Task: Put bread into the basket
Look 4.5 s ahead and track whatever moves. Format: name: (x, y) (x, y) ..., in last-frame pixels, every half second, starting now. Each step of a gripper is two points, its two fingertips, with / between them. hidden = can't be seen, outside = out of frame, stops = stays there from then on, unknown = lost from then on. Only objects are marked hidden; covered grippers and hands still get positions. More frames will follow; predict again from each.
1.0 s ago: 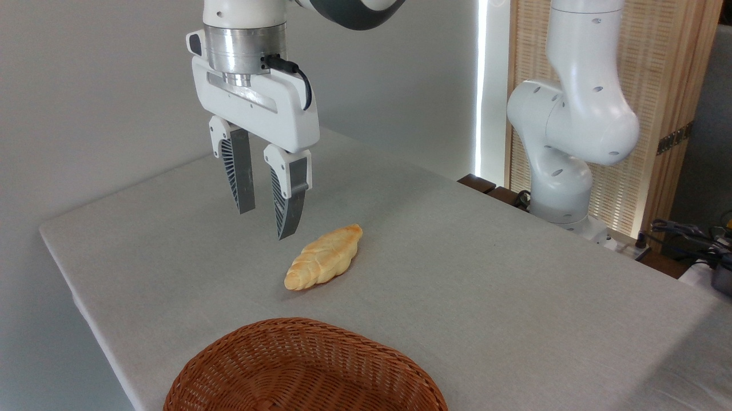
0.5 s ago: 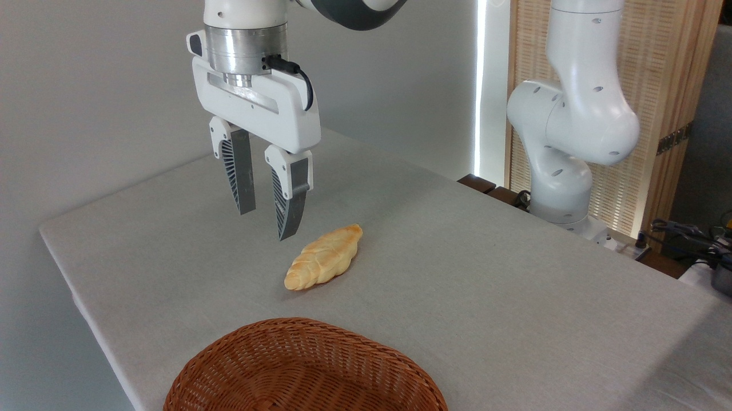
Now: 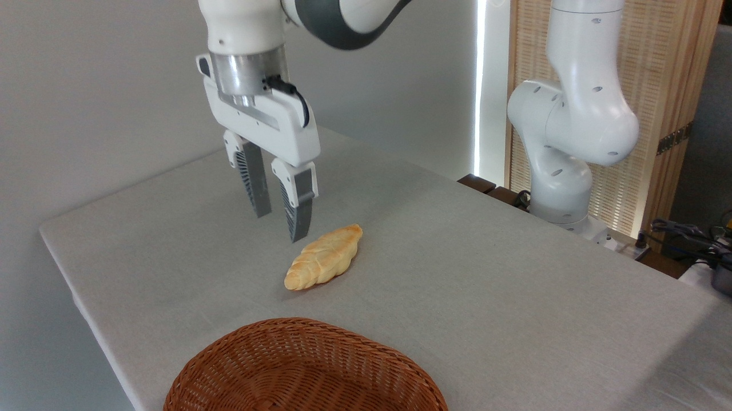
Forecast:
golden bread roll: (324, 258) (324, 258) (324, 259) (324, 259) (318, 257) (284, 256) (246, 278) (254, 313) (262, 348) (267, 369)
robot gripper: (264, 216)/(299, 240) (308, 232)/(337, 256) (309, 249)/(339, 268) (309, 251)/(338, 270) (305, 250)/(328, 265) (273, 245)/(296, 262) (235, 257)/(262, 280) (230, 271)/(265, 296) (226, 284)/(267, 313) (223, 292)/(269, 323)

